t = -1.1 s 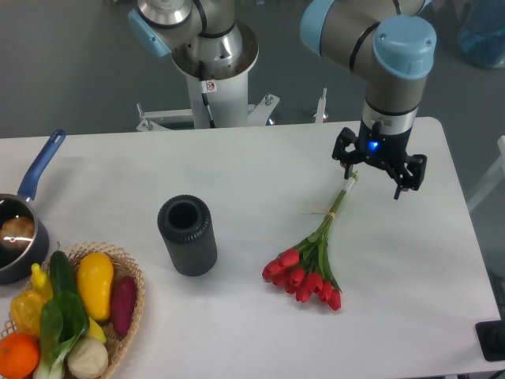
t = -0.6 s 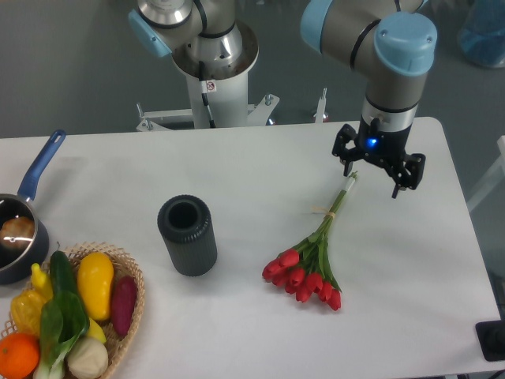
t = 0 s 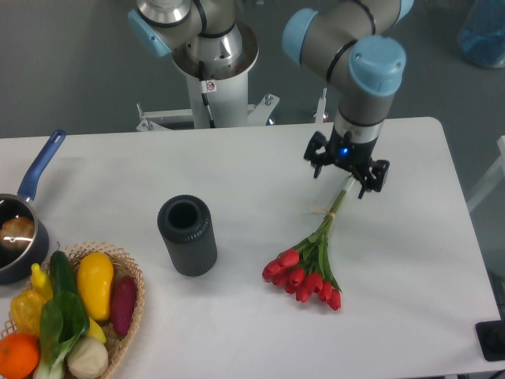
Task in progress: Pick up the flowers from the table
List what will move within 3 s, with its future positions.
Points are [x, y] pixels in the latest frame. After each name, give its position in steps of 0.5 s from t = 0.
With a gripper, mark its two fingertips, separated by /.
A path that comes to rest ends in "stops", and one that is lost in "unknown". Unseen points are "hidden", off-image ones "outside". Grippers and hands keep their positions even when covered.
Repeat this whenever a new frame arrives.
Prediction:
bunch of red tulips: [313, 254] [313, 254] [313, 254] [316, 256] [331, 253] [363, 243] [381, 215]
gripper: [358, 189]/[318, 170] [354, 235]/[315, 217] [338, 251]/[302, 232] [321, 257]/[312, 251] [331, 249]/[331, 249] [366, 242]/[366, 242] [386, 208]/[386, 208]

